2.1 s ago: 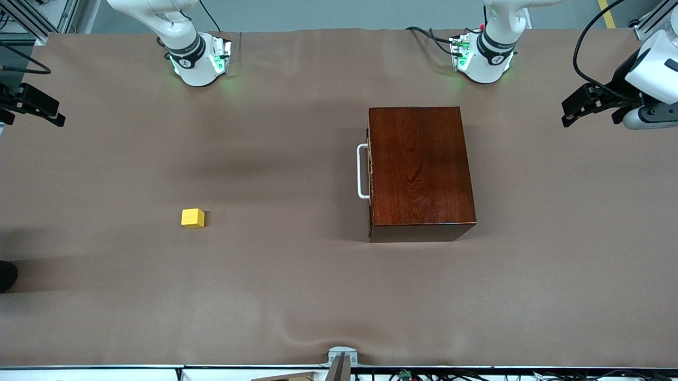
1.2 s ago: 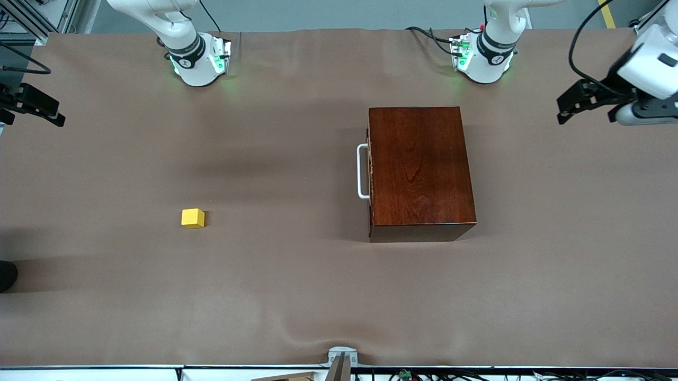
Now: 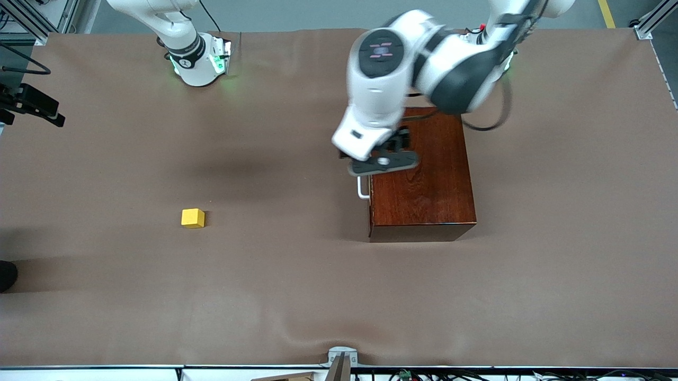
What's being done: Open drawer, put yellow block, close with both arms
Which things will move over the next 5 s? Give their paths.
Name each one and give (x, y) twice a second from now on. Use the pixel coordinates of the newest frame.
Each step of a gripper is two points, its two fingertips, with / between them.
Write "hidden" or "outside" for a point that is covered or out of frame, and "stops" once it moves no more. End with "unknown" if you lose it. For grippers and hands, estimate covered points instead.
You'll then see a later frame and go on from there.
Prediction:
wooden drawer with white handle: (411, 173) (411, 173) (411, 173) (411, 173) (411, 173) (410, 173) (405, 173) (398, 173) (391, 173) (371, 173) (357, 173)
robot's left gripper: (355, 160)/(392, 154) (323, 165)/(355, 159) (327, 169)/(356, 165) (332, 169)/(360, 165) (335, 170)/(362, 166) (330, 174)/(358, 168) (325, 177)/(353, 169) (312, 178)/(340, 170) (309, 179)/(337, 170) (294, 178)/(322, 171) (276, 174)/(305, 168)

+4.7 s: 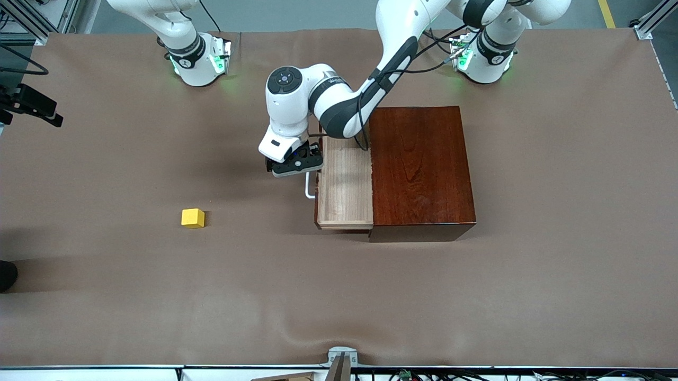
robot's left gripper: (279, 175)/(308, 169) (277, 174)/(306, 168) (286, 172)/(317, 163) (376, 170)/(414, 155) (477, 181)/(518, 167) (549, 154)/(594, 144) (571, 131)/(617, 125) (573, 120)/(620, 116) stops
robot's right gripper: (13, 120)/(60, 123) (12, 120)/(59, 123) (15, 124)/(62, 126) (28, 149)/(73, 151) (59, 180)/(100, 181) (106, 203)/(142, 206) (139, 210)/(171, 215) (164, 214)/(194, 218) (175, 217)/(204, 218) (170, 218)/(198, 216) (180, 217)/(199, 216)

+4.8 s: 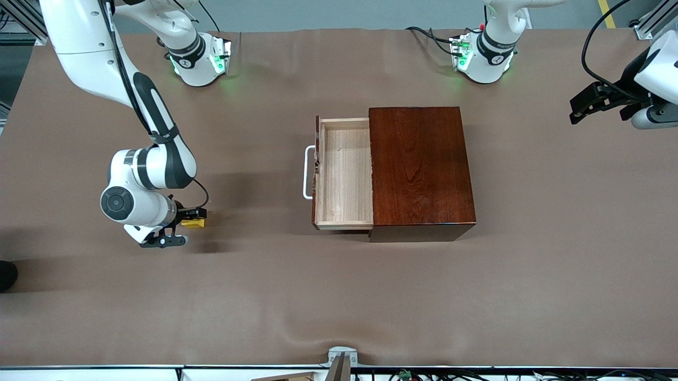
yellow block: (193, 218) (198, 213) (204, 208) (214, 199) (248, 177) (277, 162) (298, 158) (317, 158) (336, 158) (340, 160) (339, 164)
robot's right gripper: (176, 217)/(200, 216) (182, 217)/(198, 216) (185, 213)/(202, 213) (203, 194)/(219, 200) (241, 168)/(256, 179) (271, 154)/(282, 169) (298, 147)/(305, 164) (328, 141)/(334, 158) (337, 149)/(342, 166) (339, 157)/(343, 173) (339, 157)/(344, 177)

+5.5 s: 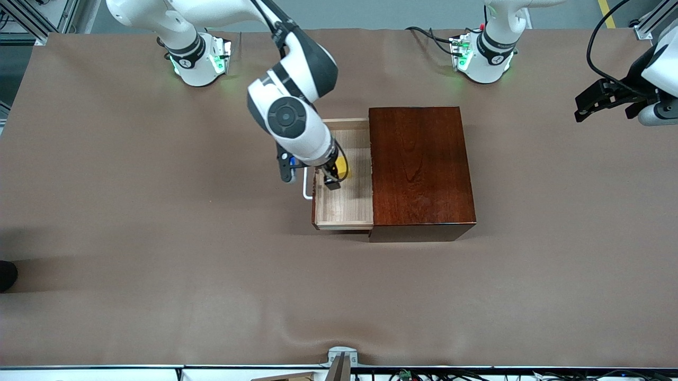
yellow block: (339, 167) (340, 168) (340, 168) (340, 168) (340, 168) (340, 168) (340, 168) (340, 168) (340, 168) (345, 168) (363, 168)
wooden drawer with white handle: (357, 173) (357, 173) (357, 173) (357, 173) (357, 173) (357, 173) (357, 173) (357, 173) (357, 173) (363, 173) (381, 173)
robot's left gripper: (579, 118)/(626, 115) (581, 119)/(628, 115) (581, 119)/(628, 115) (572, 118)/(619, 116) (497, 124)/(540, 125) (391, 141)/(429, 133) (300, 161)/(329, 144) (269, 174)/(289, 153) (276, 184)/(291, 163) (287, 187)/(301, 165) (312, 193)/(323, 168)
robot's right gripper: (331, 149)/(337, 180) (313, 156)/(320, 189) (281, 169)/(294, 201) (237, 169)/(256, 200) (203, 158)/(228, 185) (150, 154)/(180, 176) (99, 146)/(133, 161) (46, 135)/(86, 143) (19, 120)/(63, 122) (19, 104)/(64, 103) outside/(49, 104)

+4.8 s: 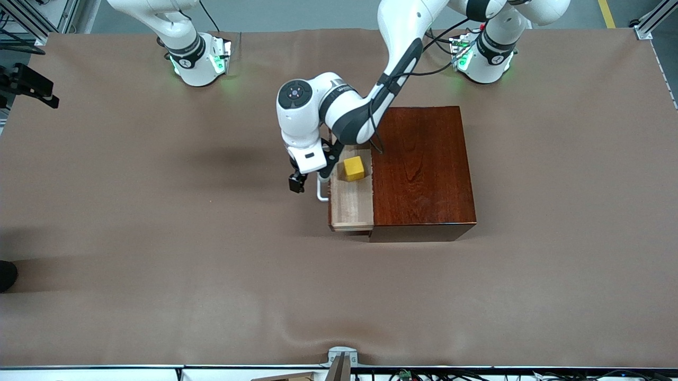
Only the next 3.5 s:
yellow block: (354, 168) (377, 168) hidden hidden hidden hidden hidden hidden
wooden drawer with white handle: (372, 174) (396, 173) (411, 173) stops
robot's left gripper: (301, 190)/(313, 166) (328, 197)/(337, 170) (344, 200)/(351, 172) (345, 200)/(353, 171) (407, 182)/(426, 150) (500, 167)/(534, 143) (559, 142)/(600, 130) (585, 125)/(631, 122)

